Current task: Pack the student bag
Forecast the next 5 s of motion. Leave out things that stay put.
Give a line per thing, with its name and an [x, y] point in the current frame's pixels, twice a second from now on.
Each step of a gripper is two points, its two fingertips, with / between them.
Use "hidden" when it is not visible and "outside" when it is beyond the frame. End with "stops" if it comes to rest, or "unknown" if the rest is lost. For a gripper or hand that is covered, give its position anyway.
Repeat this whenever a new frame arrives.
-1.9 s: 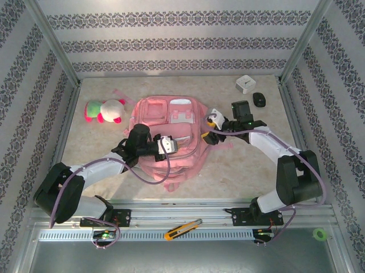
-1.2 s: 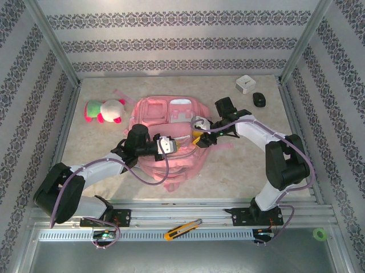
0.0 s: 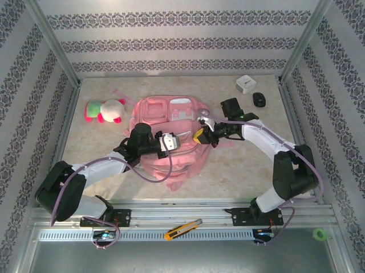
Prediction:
pink backpack: [172, 137] [173, 135] [175, 135] [177, 134] [180, 134] [181, 135] [180, 135] [182, 135] [186, 136] [189, 135] [190, 135]
robot's left gripper: [181, 142]/[181, 142] [185, 128]/[190, 136] [146, 126]/[158, 127] [153, 143]/[155, 143] [158, 139]/[160, 138] [154, 137]/[160, 136] [148, 152]/[155, 153] [153, 156]/[154, 156] [150, 139]/[150, 139] [147, 123]/[154, 124] [124, 148]/[133, 141]
robot's right gripper: [194, 139]/[194, 139] [194, 142]/[194, 142] [192, 145]/[192, 145] [190, 147]/[190, 147] [164, 155]/[164, 155] [159, 151]/[166, 145] [178, 154]/[182, 144] [179, 146]/[180, 145] [187, 138]/[187, 138] [194, 132]/[194, 132] [193, 132]/[193, 132]

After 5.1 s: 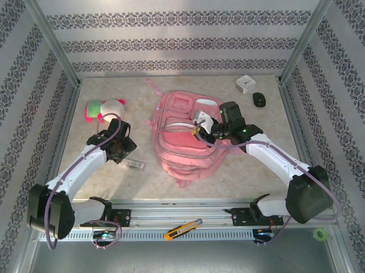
small flat white case: [132, 164] [132, 164] [131, 163] [128, 158] hidden [144, 167] [144, 167] [144, 167] [144, 162] [155, 149] [167, 138]
robot's left gripper: [122, 155]/[131, 147] [123, 172]/[133, 160] [129, 171]/[135, 163] [128, 161]/[132, 155] [155, 151]/[158, 147] [142, 156]/[149, 148] [135, 176]/[145, 167] [140, 172]/[149, 163] [142, 167]/[147, 161] [150, 149]/[156, 143] [167, 140]/[172, 134]
robot's right gripper: [192, 133]/[192, 133] [188, 136]/[188, 136] [187, 137]/[187, 137] [187, 137]/[187, 137] [186, 130]/[186, 130] [187, 128]/[187, 128] [187, 129]/[187, 129] [187, 129]/[187, 129] [188, 130]/[188, 130] [186, 128]/[186, 128] [188, 123]/[188, 123]

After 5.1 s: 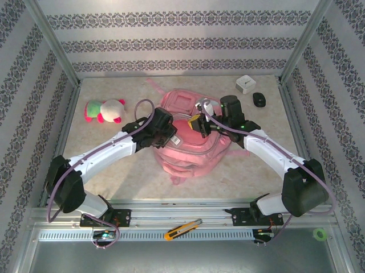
small flat white case: [170, 136] [184, 129] [184, 129] [184, 129] hidden hidden hidden hidden hidden hidden hidden
robot's left gripper: [168, 138]/[173, 132] [177, 136]/[185, 126] [162, 139]/[165, 135] [172, 135]/[172, 135] [182, 128]/[182, 128] [168, 136]/[174, 130] [141, 119]/[154, 124] [150, 116]/[150, 131] [162, 121]/[158, 136] [159, 134]/[157, 140] [153, 133]/[154, 146]
robot's right gripper: [188, 122]/[188, 122] [188, 121]/[188, 121] [188, 123]/[188, 123] [188, 123]/[188, 123] [187, 125]/[187, 125] [186, 128]/[186, 128] [184, 143]/[191, 137] [193, 145]/[202, 146] [201, 154]/[211, 157] [214, 151]/[223, 156] [210, 137]/[218, 141]

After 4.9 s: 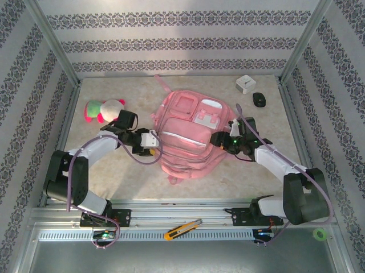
pink backpack: [193, 133] [193, 133] [193, 133] [192, 133] [191, 134] [191, 134] [190, 133] [188, 132] [186, 130] stops
robot's left gripper: [155, 139]/[155, 151] [157, 128]/[158, 136] [156, 137]/[156, 137] [157, 141]/[157, 141] [166, 152]/[166, 152] [166, 151]/[166, 151] [167, 152]/[167, 152] [175, 151]/[175, 151] [188, 157]/[189, 157] [180, 142]/[184, 156] [178, 145]/[178, 155]
robot's right gripper: [210, 140]/[219, 145] [209, 134]/[217, 136] [178, 154]/[188, 154] [179, 149]/[185, 151] [176, 143]/[182, 146] [206, 140]/[214, 144] [202, 149]/[205, 151] [195, 148]/[197, 149] [190, 146]/[193, 147] [195, 141]/[202, 143] [199, 153]/[206, 150]

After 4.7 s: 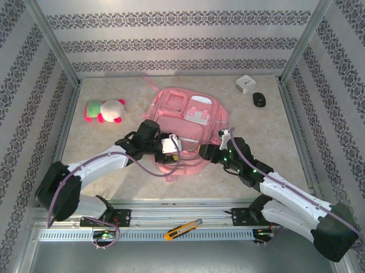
robot's left gripper: [177, 142]/[178, 157] [179, 145]/[179, 154] [182, 138]/[181, 151] [182, 144]/[181, 148] [180, 143]/[180, 145] [179, 140]/[179, 143] [180, 139]/[181, 141] [180, 137]/[181, 139] [174, 130]/[175, 132] [190, 125]/[194, 138] [200, 131]/[200, 131]
robot's right gripper: [199, 147]/[206, 148] [198, 155]/[205, 150] [197, 155]/[205, 147] [198, 153]/[205, 146] [192, 152]/[198, 145] [190, 151]/[195, 144] [191, 149]/[196, 143] [196, 145]/[196, 145] [212, 138]/[212, 138] stops

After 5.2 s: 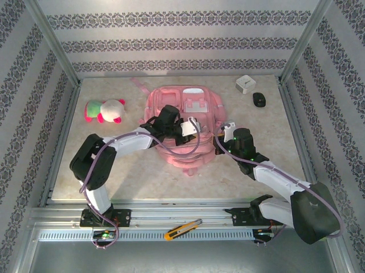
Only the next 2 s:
pink backpack: [184, 125] [180, 129] [178, 128] stops
robot's left gripper: [196, 133]/[196, 134] [190, 139]/[190, 139] [151, 116]/[167, 131] [106, 136]/[126, 137] [101, 127]/[121, 126]
robot's right gripper: [215, 137]/[215, 137] [207, 135]/[207, 135] [214, 124]/[232, 122] [234, 127]/[254, 126] [235, 130]/[254, 130]

